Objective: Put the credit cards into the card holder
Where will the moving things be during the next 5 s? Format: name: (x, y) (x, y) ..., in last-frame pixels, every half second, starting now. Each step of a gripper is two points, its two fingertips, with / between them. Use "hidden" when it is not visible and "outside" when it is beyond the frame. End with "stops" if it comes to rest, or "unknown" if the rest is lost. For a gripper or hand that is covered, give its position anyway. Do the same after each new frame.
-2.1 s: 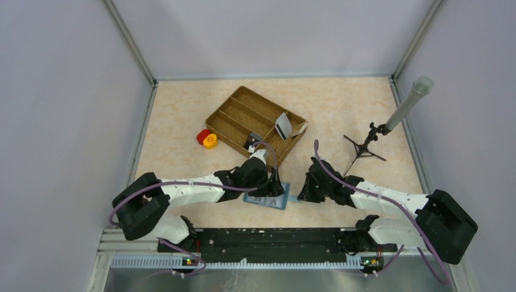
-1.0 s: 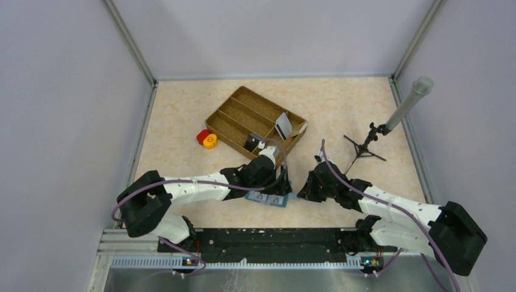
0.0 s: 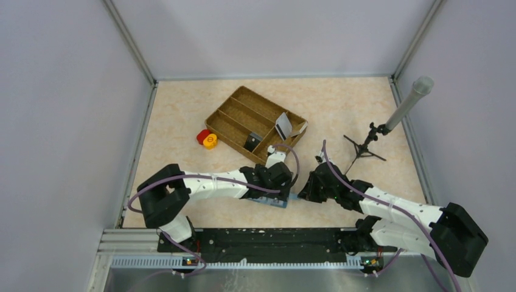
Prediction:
robot's left gripper: (265, 188)/(285, 193) (266, 187)/(287, 194) (261, 187)/(282, 193) (256, 185)/(277, 191) (250, 183)/(272, 188) (247, 181)/(270, 186) (235, 182)/(258, 186) (225, 173)/(247, 171) (216, 152)/(238, 151) stops
robot's right gripper: (299, 195)/(299, 195) (299, 195)/(299, 195) (299, 195)/(299, 195) (299, 195)/(299, 196) (298, 195)/(298, 195) (298, 195)/(299, 195) (302, 197)/(302, 197) (295, 170)/(310, 170) (274, 139)/(290, 137) (276, 136)/(285, 134) (279, 133)/(285, 131)

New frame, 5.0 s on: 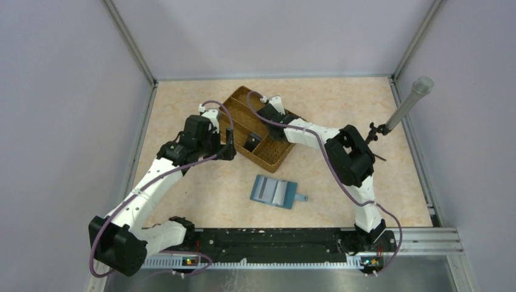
grey striped credit card: hidden hidden hidden (280, 141) (276, 146) (273, 151) stops
robot's right gripper: (279, 133)/(285, 131) (280, 133)/(281, 132) (283, 135)/(283, 135) (284, 131)/(284, 131) (280, 136)/(284, 135) (281, 137)/(284, 136) (280, 139)/(285, 138) (278, 143)/(285, 141) (277, 143)/(285, 141) (282, 143)/(284, 142) (286, 139)/(286, 139)

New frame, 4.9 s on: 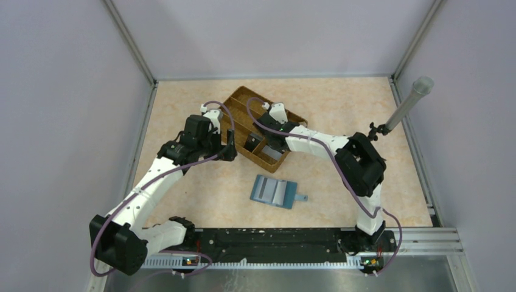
black credit card: (252, 142) (252, 142) (252, 142) (252, 142) (252, 142) (252, 142) (253, 142) (253, 140) (254, 138) (254, 135) (255, 127)
robot's right gripper: (286, 140)/(286, 140) (284, 136)/(285, 136) (285, 140)/(286, 140) (281, 140)/(285, 139) (259, 142)/(272, 134) (248, 144)/(257, 133) (252, 140)/(262, 130) (254, 138)/(264, 127) (254, 136)/(264, 126) (255, 130)/(261, 123) (253, 122)/(253, 122)

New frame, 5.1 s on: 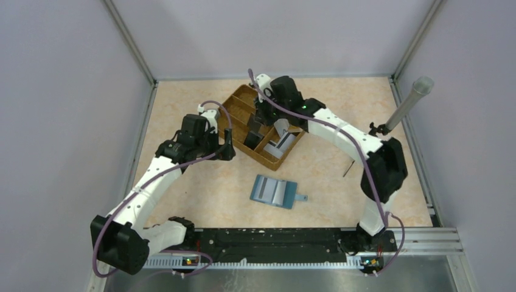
black credit card: (255, 124) (272, 164) (280, 189) (281, 191) (282, 192) (283, 193) (280, 193) (276, 194) (276, 193) stops
robot's left gripper: (212, 152)/(234, 153) (232, 167)/(249, 167) (246, 181)/(262, 181) (248, 183)/(261, 183) (251, 185)/(261, 185) (252, 184)/(261, 185) (254, 185)/(262, 185) (254, 185)/(262, 185) (254, 185)/(261, 185) (254, 187)/(261, 187) (253, 189)/(261, 189)
robot's right gripper: (255, 119)/(255, 119) (277, 165)/(277, 165) (283, 183)/(283, 183) (285, 184)/(285, 184) (287, 186)/(287, 186) (288, 186)/(288, 186) (286, 188)/(286, 188) (279, 188)/(279, 188) (277, 187)/(277, 187) (276, 182)/(286, 183) (284, 178)/(293, 179)

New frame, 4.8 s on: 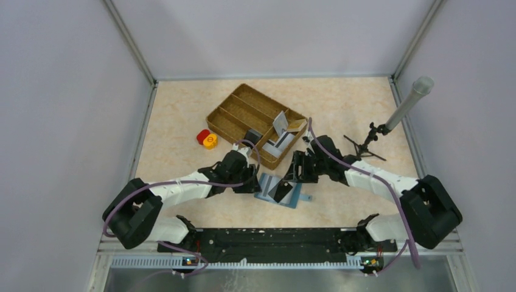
robot's left gripper: (253, 190)/(261, 190) (253, 189)/(262, 188) (254, 187)/(263, 187) (257, 184)/(264, 184) stops
robot's right gripper: (284, 179)/(295, 181) (281, 189)/(290, 191) (284, 190)/(290, 192) (282, 187)/(285, 189) (281, 186)/(285, 188) (282, 186)/(285, 188) (286, 186)/(288, 188) stops

